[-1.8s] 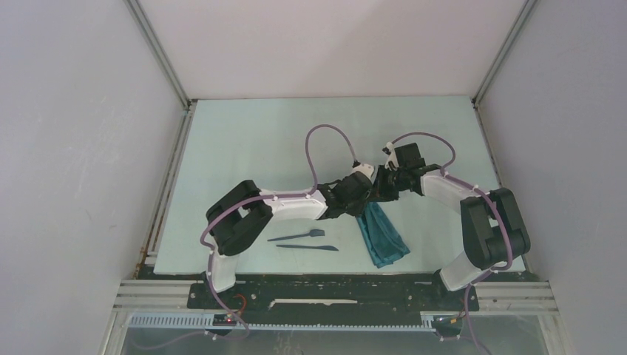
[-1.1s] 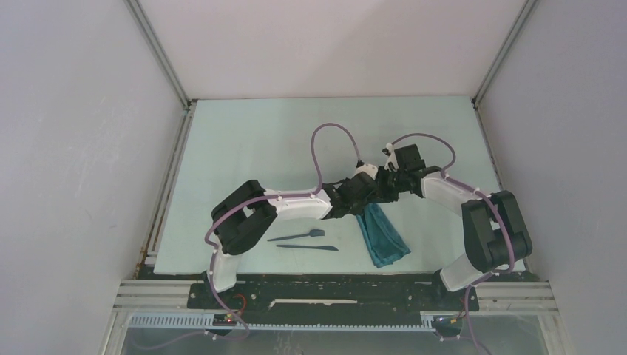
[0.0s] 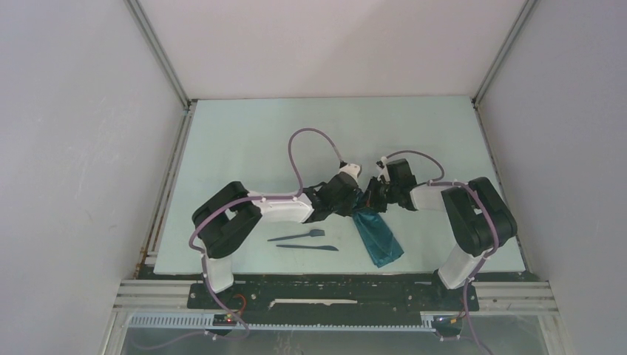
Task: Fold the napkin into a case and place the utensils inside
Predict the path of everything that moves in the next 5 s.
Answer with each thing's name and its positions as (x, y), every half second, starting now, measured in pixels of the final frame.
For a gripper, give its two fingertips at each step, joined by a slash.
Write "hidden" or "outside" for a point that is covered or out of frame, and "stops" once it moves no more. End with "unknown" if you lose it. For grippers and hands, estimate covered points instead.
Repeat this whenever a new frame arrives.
teal napkin: (375, 230) (371, 228) (375, 229) (375, 229) (375, 229) (375, 229) (368, 224) stops
robot's left gripper: (352, 206)/(352, 206) (348, 204)/(348, 204) (347, 204)/(347, 204) (348, 204)/(348, 204) (348, 204)/(348, 204) (348, 204)/(348, 204) (341, 201)/(341, 201) stops
robot's right gripper: (353, 209)/(353, 209) (349, 204)/(350, 205) (351, 207)/(355, 209) (354, 207)/(356, 208) (353, 204)/(357, 206) (352, 203)/(353, 204) (341, 198)/(343, 199) (344, 199)/(345, 199) (333, 195)/(336, 197) (343, 199)/(345, 200) (342, 199)/(342, 199)

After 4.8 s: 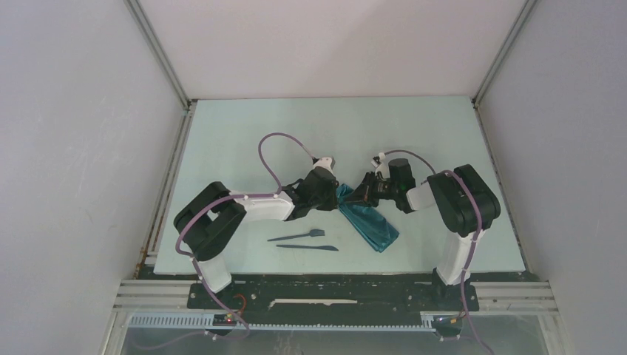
teal napkin: (367, 220) (367, 220) (366, 219) (364, 218) (364, 218) (365, 218) (365, 218) (364, 218) (363, 219) (363, 219) (355, 219)
robot's left gripper: (338, 201)/(338, 201) (338, 201)/(338, 201) (338, 201)/(338, 201) (337, 201)/(337, 201) (341, 198)/(341, 198) (335, 201)/(348, 201) (346, 196)/(348, 195) (346, 196)/(348, 196) (333, 183)/(340, 180) (305, 194)/(313, 191) (303, 194)/(311, 191)
robot's right gripper: (344, 200)/(344, 200) (341, 198)/(343, 200) (337, 197)/(337, 197) (336, 197)/(337, 198) (351, 196)/(354, 199) (352, 208)/(355, 210) (354, 212)/(357, 213) (353, 220)/(368, 219) (352, 221)/(369, 213) (354, 231)/(370, 221) (360, 226)/(364, 224)

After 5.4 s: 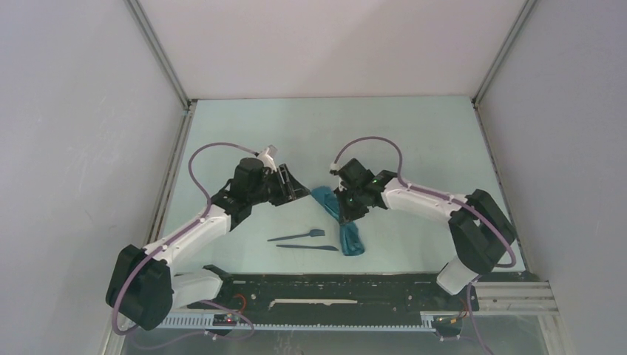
teal napkin: (341, 218) (337, 207) (354, 203) (355, 204) (353, 202) (352, 204) (354, 202) (354, 202) (354, 202) (360, 199) (386, 183)
robot's left gripper: (300, 194)/(308, 191) (303, 191)/(312, 188) (334, 178)/(342, 174) (343, 178)/(349, 174) (344, 167)/(352, 160) (345, 172)/(351, 166) (338, 159)/(348, 151) (313, 156)/(325, 154) (290, 176)/(303, 179) (285, 185)/(299, 188) (289, 175)/(304, 179)
robot's right gripper: (343, 222)/(343, 222) (342, 209)/(342, 209) (370, 191)/(380, 199) (357, 224)/(368, 227) (354, 213)/(367, 215) (352, 221)/(362, 227) (347, 215)/(358, 219) (362, 226)/(376, 230) (341, 223)/(359, 233) (342, 214)/(359, 225) (386, 191)/(404, 201)

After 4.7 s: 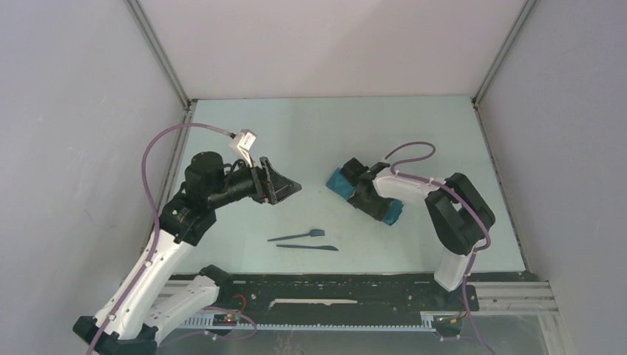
teal napkin: (364, 196) (398, 177) (398, 176) (399, 176) (399, 175) (402, 171) stops
robot's left gripper: (286, 181)/(300, 185) (294, 175)/(309, 177) (311, 178)/(323, 176) (312, 176)/(324, 174) (312, 176)/(323, 174) (312, 176)/(323, 174) (311, 177)/(323, 174) (304, 189)/(317, 188) (295, 220)/(311, 225) (303, 239)/(317, 252) (304, 242)/(309, 248)
robot's right gripper: (360, 207)/(378, 217) (389, 185)/(410, 194) (407, 195)/(423, 212) (430, 174)/(435, 189) (425, 188)/(430, 199) (438, 175)/(439, 178) (409, 148)/(425, 161) (378, 153)/(386, 168) (357, 174)/(374, 180) (350, 227)/(367, 228) (361, 232)/(377, 232)

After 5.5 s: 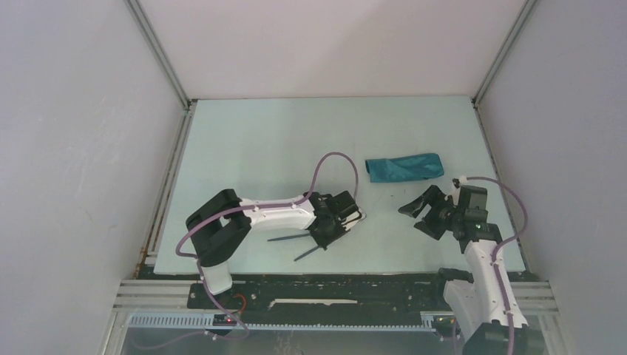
blue plastic knife: (321, 245) (337, 232) (352, 219) (363, 206) (425, 159) (421, 159) (416, 161) (411, 160) (407, 161) stops
robot's left gripper: (323, 244)/(323, 244) (350, 219)/(350, 219) (356, 218)/(356, 218) (351, 211)/(360, 218) (342, 206)/(357, 214) (371, 196)/(374, 196) (384, 166)/(385, 165) (375, 165)/(375, 165) stops
robot's right gripper: (399, 210)/(413, 224) (364, 218)/(374, 226) (364, 203)/(368, 206) (380, 194)/(380, 194) (451, 152)/(451, 152) (447, 158)/(447, 158) (441, 158)/(441, 158) (430, 153)/(430, 153) (421, 155)/(421, 155) (416, 158)/(416, 158) (417, 155)/(419, 162)

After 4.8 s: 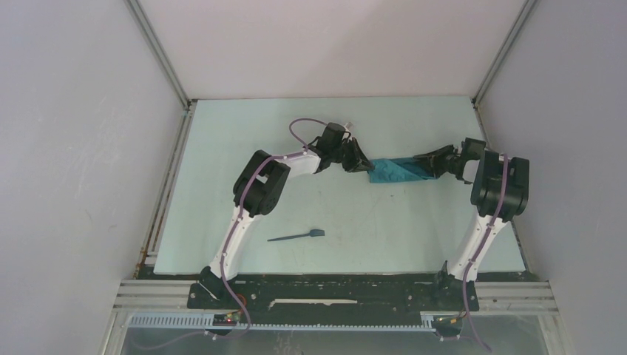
blue plastic fork: (299, 235) (299, 235) (299, 235) (299, 235) (299, 235) (298, 235) (304, 232) (318, 218) (331, 197) (334, 193) (320, 168)
robot's left gripper: (373, 168)/(373, 168) (370, 163)/(374, 160) (308, 204)/(325, 204) (261, 216)/(279, 211) (254, 212)/(273, 208) (251, 211)/(270, 208) (251, 208)/(271, 207) (289, 207)/(307, 205) (334, 207)/(330, 207) (340, 209)/(340, 209) (316, 179)/(316, 179)
robot's right gripper: (415, 157)/(415, 161) (425, 157)/(428, 165) (363, 163)/(375, 167) (318, 228)/(332, 236) (312, 232)/(327, 247) (310, 225)/(320, 238) (316, 228)/(319, 232) (326, 193)/(330, 195) (337, 177)/(338, 175) (345, 176)/(345, 173) (342, 178)/(357, 175)

